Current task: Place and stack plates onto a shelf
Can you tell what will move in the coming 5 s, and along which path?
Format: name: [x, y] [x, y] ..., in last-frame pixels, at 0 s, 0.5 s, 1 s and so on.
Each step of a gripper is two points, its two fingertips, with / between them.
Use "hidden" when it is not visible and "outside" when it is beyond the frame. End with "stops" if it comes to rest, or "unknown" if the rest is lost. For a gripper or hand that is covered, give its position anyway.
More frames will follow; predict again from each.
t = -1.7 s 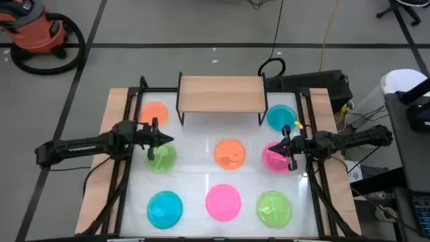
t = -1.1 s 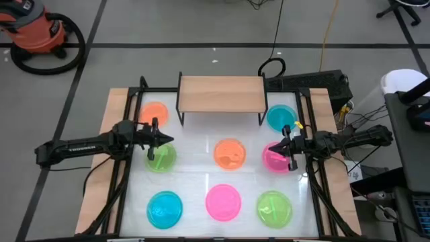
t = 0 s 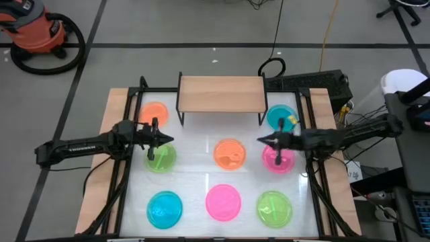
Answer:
orange plate: [230, 154] [230, 154] [230, 154] [229, 153] [228, 153] [235, 148] [235, 116] [239, 104] [242, 97] stops
robot's right gripper: [256, 140]/[256, 140] [245, 156]/[245, 156] [243, 168]/[242, 162] [242, 165]/[241, 159] [238, 164]/[237, 160] [236, 162]/[236, 162] [235, 129]/[235, 129] [239, 107]/[239, 107] [236, 108]/[236, 107] [236, 105]/[237, 102] [240, 126]/[241, 121]

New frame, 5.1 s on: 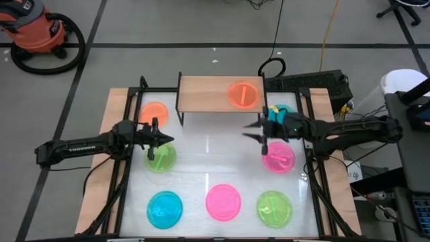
green plate: [161, 157] [161, 157] [161, 157] [161, 157] [161, 157] [161, 157] [161, 157] [161, 157] [161, 157] [161, 155] [168, 150]
robot's left gripper: [174, 140]/[174, 140] [174, 140]/[174, 140] [172, 135]/[172, 135] [165, 129]/[165, 129] [175, 130]/[176, 130] [182, 152]/[182, 152] [175, 157]/[176, 163] [171, 163]/[173, 171] [167, 162]/[169, 169] [166, 162]/[168, 168] [169, 169]/[169, 170]
robot's right gripper: [243, 133]/[243, 128] [251, 150]/[251, 144] [257, 148]/[257, 142] stops

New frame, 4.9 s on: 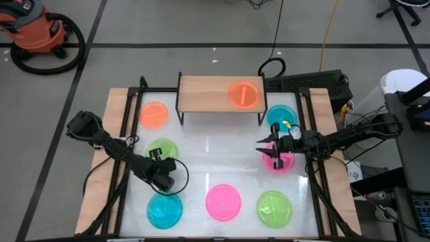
green plate: [162, 153] [190, 138] [217, 111] [237, 94] [242, 93] stops
robot's left gripper: [167, 167]/[167, 168] [186, 167]/[186, 167] [214, 124]/[214, 124] [232, 108]/[232, 108] [238, 98]/[237, 101] [238, 95]/[237, 103] [211, 109]/[212, 119] [188, 124]/[190, 133] stops
robot's right gripper: [256, 148]/[255, 142] [256, 147]/[255, 141] [257, 145]/[256, 140] [257, 145]/[257, 139] [256, 142]/[256, 136] [257, 142]/[257, 136] [254, 150]/[254, 144] [251, 165]/[250, 160] [257, 189]/[256, 184] [262, 197]/[261, 193] [264, 193]/[264, 189]

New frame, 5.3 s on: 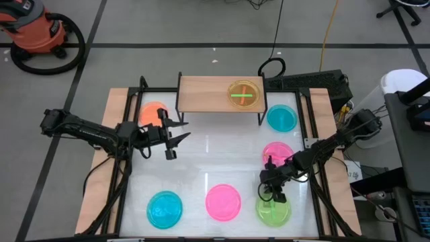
green plate: [273, 209] [263, 200] [245, 159] [238, 109] [242, 90] [242, 93] stops
robot's left gripper: [189, 124]/[191, 133] [190, 121]/[192, 130] [192, 118]/[194, 127] [191, 118]/[194, 127] [191, 118]/[194, 127] [192, 118]/[194, 127] [182, 114]/[186, 121] [166, 117]/[171, 122] [161, 119]/[165, 124] [159, 118]/[164, 123] [160, 127]/[160, 127]
robot's right gripper: [265, 193]/[264, 190] [262, 190]/[262, 190] [249, 148]/[249, 148] [254, 90]/[254, 90] [258, 81]/[258, 81] [256, 83]/[258, 82] [262, 90]/[264, 84] [266, 124]/[265, 116] [263, 130]/[262, 122] [260, 129]/[260, 122] [259, 129]/[259, 122]

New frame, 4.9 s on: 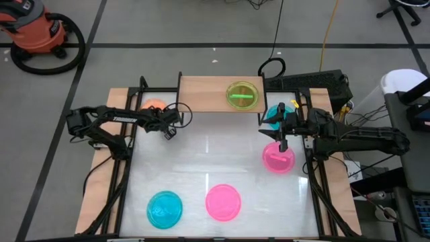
orange plate: [153, 112] [167, 132] [194, 130] [227, 108] [241, 97] stops
robot's left gripper: [162, 124]/[162, 125] [164, 134]/[164, 134] [191, 161]/[191, 161] [222, 120]/[222, 120] [239, 105]/[239, 108] [229, 94]/[229, 104] [202, 102]/[205, 112] [194, 116]/[196, 126] stops
robot's right gripper: [259, 129]/[259, 122] [259, 129]/[259, 122] [259, 125]/[259, 118] [260, 125]/[260, 117] [261, 130]/[261, 122] [261, 131]/[260, 124] [259, 138]/[260, 132] [260, 136]/[262, 131] [266, 133]/[269, 128] [270, 130]/[274, 125] [272, 128]/[276, 123]

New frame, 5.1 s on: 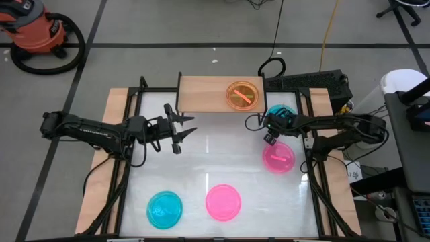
teal plate: [282, 118] [284, 116] [285, 100] [268, 90] [236, 90] [203, 89] [205, 91] [206, 95] stops
robot's left gripper: [195, 118]/[197, 128] [195, 118]/[197, 128] [195, 118]/[197, 128] [195, 118]/[197, 128] [187, 116]/[190, 126] [188, 119]/[190, 129] [188, 118]/[190, 129] [188, 120]/[190, 130] [200, 146]/[200, 157] [218, 169]/[216, 178] [209, 196]/[204, 202]
robot's right gripper: [272, 128]/[276, 124] [278, 126]/[278, 126] [278, 111]/[278, 111] [269, 91]/[269, 91] [230, 87]/[230, 87] [201, 100]/[201, 100] [200, 104]/[200, 103] [200, 108]/[202, 102] [232, 124]/[232, 117] [243, 141]/[243, 134] [246, 145]/[246, 138]

